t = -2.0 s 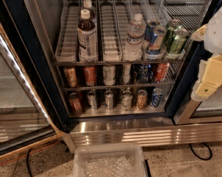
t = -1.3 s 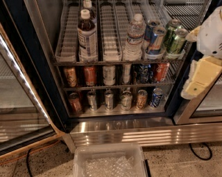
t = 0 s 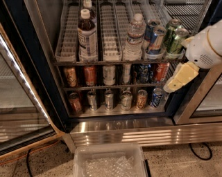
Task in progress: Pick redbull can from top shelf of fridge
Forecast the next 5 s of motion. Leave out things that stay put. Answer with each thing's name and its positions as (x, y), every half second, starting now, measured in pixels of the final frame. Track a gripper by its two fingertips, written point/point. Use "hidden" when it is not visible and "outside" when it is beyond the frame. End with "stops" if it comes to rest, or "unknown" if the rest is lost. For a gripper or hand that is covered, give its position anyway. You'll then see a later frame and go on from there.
white gripper with yellow fingers: (166, 90)/(182, 44) (164, 88)/(188, 48) (160, 83)/(189, 44) (157, 78)/(186, 42) (155, 72)/(180, 44) (153, 67)/(173, 45) (151, 63)/(168, 44) (150, 59)/(168, 40) (151, 54)/(169, 37) (149, 54)/(166, 38) (148, 54)/(166, 39)

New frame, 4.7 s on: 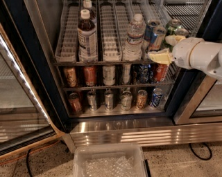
blue and silver Red Bull can: (156, 41) (156, 41) (155, 40) (156, 41) (156, 41) (155, 41) (154, 41) (155, 39) (156, 30) (168, 27) (174, 30)
blue and silver Red Bull can: (151, 34) (151, 34) (151, 34) (151, 34) (150, 33) (150, 33) (151, 32) (150, 33) (150, 35) (152, 37) (153, 39)
white gripper with yellow fingers: (148, 54)/(166, 39) (148, 54)/(166, 38) (146, 52)/(164, 37) (145, 49)/(165, 35) (145, 47)/(165, 35) (146, 47)/(164, 36) (145, 46)/(163, 35) (145, 43)/(164, 32) (146, 32)/(167, 21) (158, 29)/(179, 15) (163, 34)/(184, 15)

